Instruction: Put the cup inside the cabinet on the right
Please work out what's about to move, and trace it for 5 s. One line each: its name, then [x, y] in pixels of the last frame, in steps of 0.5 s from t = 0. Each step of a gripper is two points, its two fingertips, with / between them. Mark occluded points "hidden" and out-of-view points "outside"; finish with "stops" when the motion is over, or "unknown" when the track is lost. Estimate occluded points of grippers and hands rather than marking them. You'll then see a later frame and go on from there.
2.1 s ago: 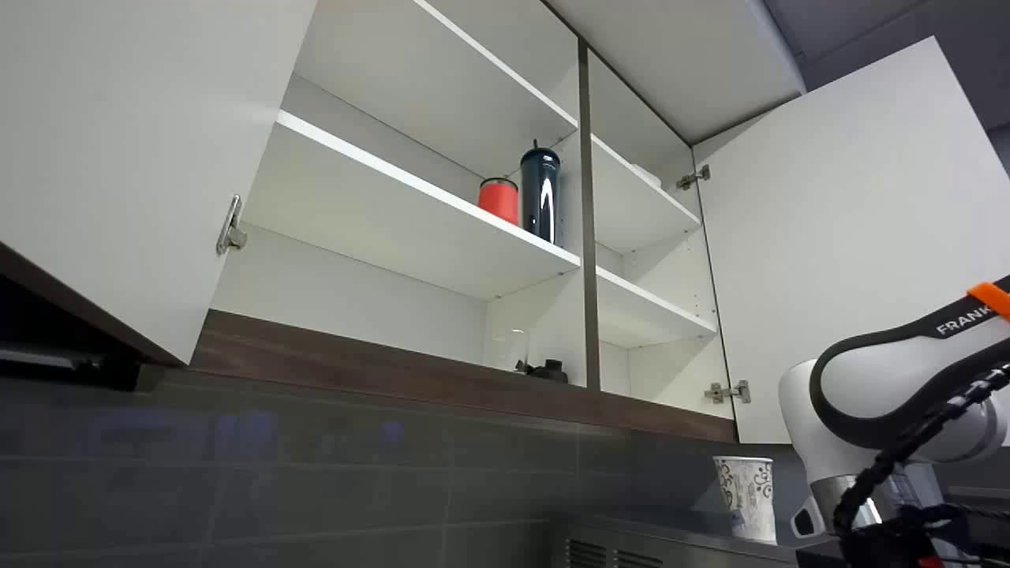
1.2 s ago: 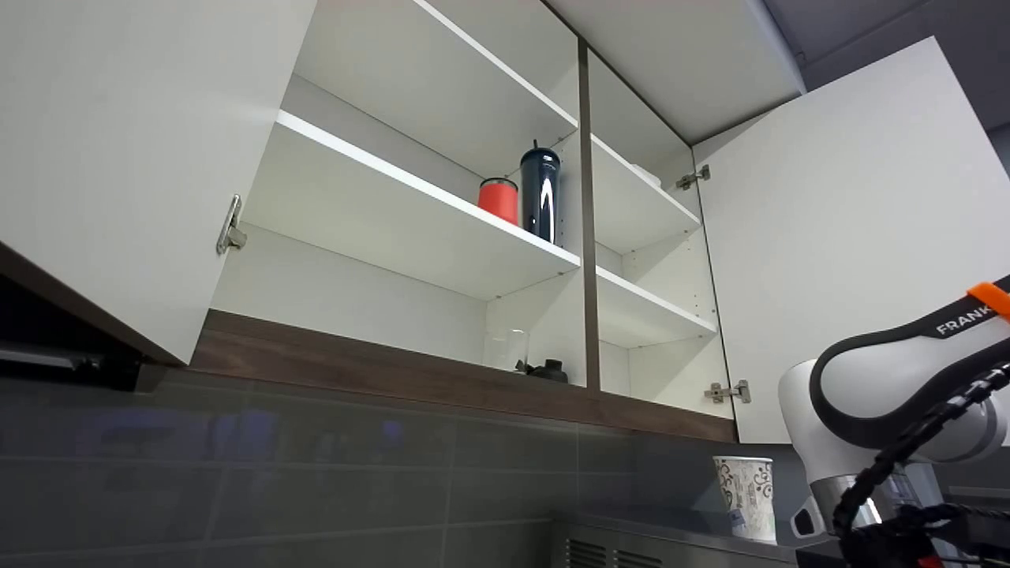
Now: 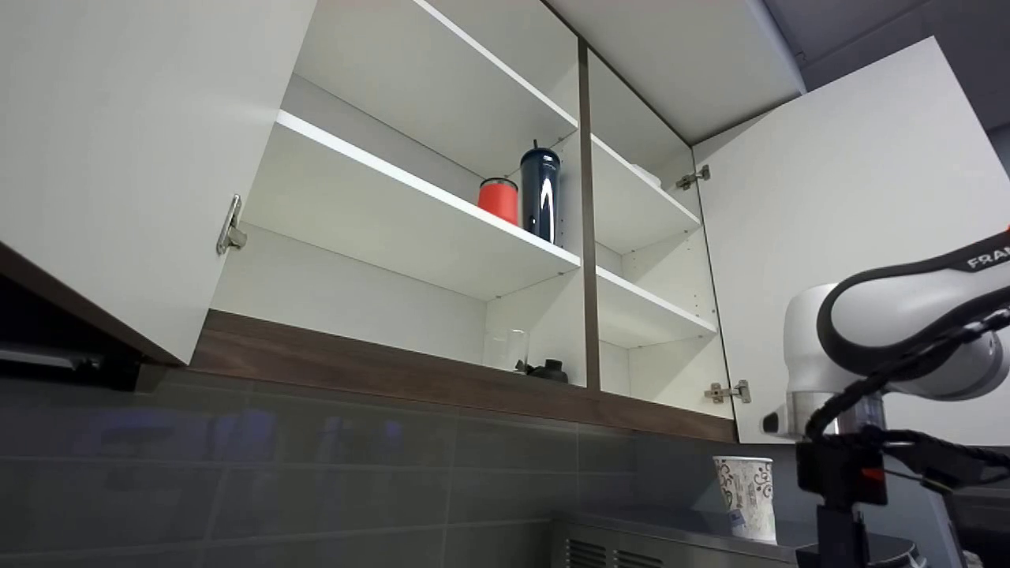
patterned white paper cup: [746, 499] [746, 499] [746, 499] [746, 499] [746, 499] [746, 499] [746, 499] [746, 499] [745, 495] [741, 489] [735, 475]
gripper: outside [766, 482]/[748, 490] [759, 459]/[729, 459] [749, 407]/[705, 402] [778, 402]/[732, 405] [801, 430]/[750, 434] [784, 446]/[727, 442] [781, 443]/[724, 437] [787, 455]/[735, 450] [774, 477]/[750, 474] [757, 458]/[755, 458]

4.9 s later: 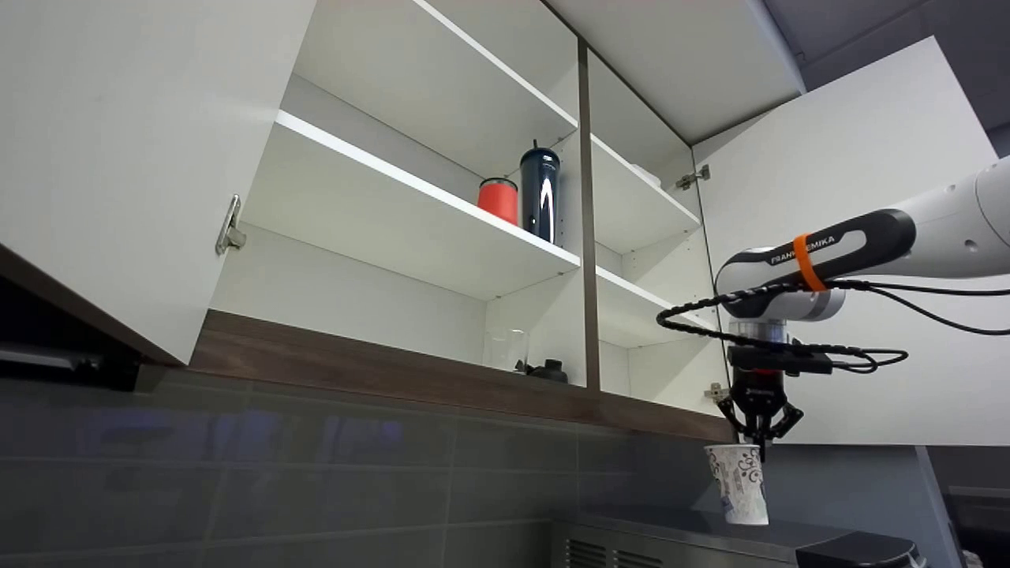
patterned white paper cup: [739, 483] [709, 422] [676, 373] [672, 366] [661, 367] [651, 367] [642, 368] stops
gripper: [759, 463]/[756, 463] [733, 406]/[731, 406] [697, 358]/[695, 358] [693, 354]/[691, 354] [670, 354]/[669, 354] [669, 356]/[667, 356] [665, 358]/[661, 357] [665, 363]/[648, 358] [672, 359]/[633, 344] [665, 364]/[625, 346] [659, 363]/[623, 343]

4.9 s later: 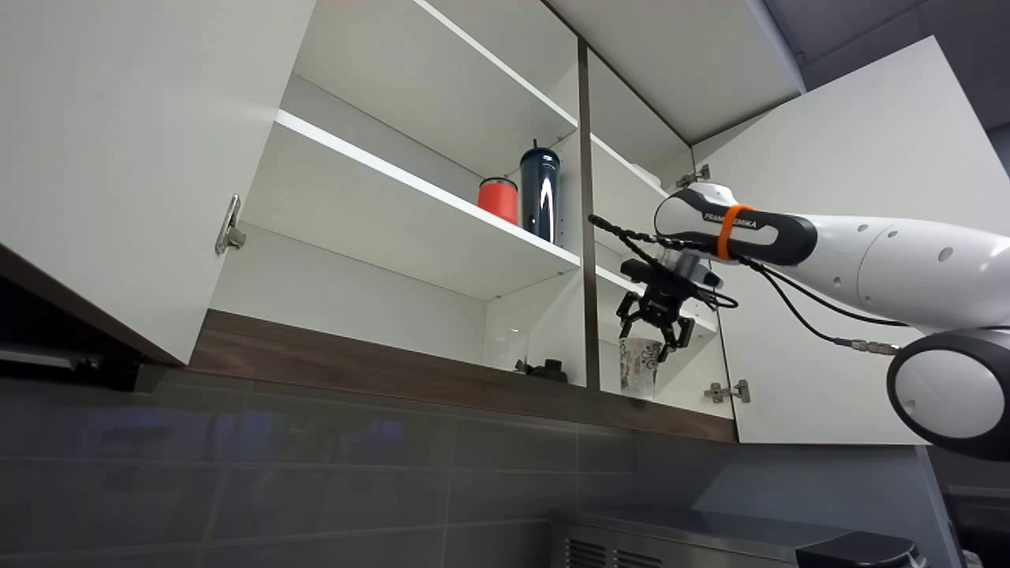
gripper: [659, 363]/[623, 343] [647, 359]/[616, 336] [636, 358]/[608, 334] [641, 359]/[613, 335] [652, 364]/[620, 341] [670, 373]/[633, 355] [675, 366]/[637, 347] [689, 346]/[650, 327] [719, 329]/[677, 312] [764, 326]/[724, 312] [784, 337]/[757, 323]

